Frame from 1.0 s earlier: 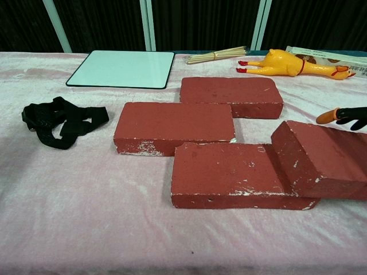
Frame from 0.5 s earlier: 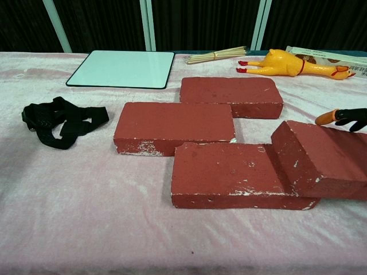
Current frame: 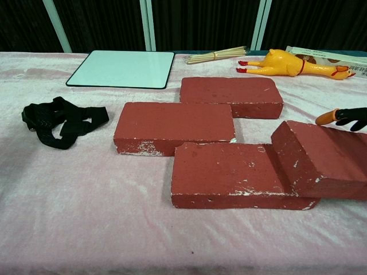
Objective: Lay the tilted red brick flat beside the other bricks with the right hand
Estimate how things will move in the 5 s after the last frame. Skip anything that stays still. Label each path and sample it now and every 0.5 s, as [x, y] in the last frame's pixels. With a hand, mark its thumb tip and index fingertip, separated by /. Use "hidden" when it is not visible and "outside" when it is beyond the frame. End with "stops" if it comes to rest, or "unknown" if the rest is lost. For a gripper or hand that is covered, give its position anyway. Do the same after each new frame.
red brick: [337, 162] [337, 159] [336, 149] [338, 129] [342, 109] [322, 108] [306, 107] [303, 112] [301, 117] [299, 118] [297, 118]
right robot hand: [366, 187]/[316, 123] [366, 187]/[311, 122] [353, 175]/[306, 112] [348, 152]/[310, 95] [347, 131]/[318, 79] [307, 125]/[295, 78] [287, 124]/[275, 78] [287, 131]/[271, 84] [286, 135]/[269, 88] [285, 137]/[267, 90] [285, 138]/[265, 91]

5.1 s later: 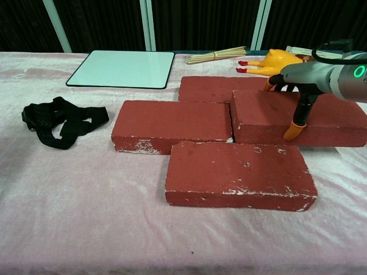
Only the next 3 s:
red brick: [297, 119] [295, 121] [294, 124] [291, 130] stops
right robot hand: [284, 138]/[264, 91] [280, 140]/[261, 93] [278, 144]/[259, 96] [280, 143]/[259, 95] [284, 119]/[265, 68] [350, 71]/[341, 22] outside

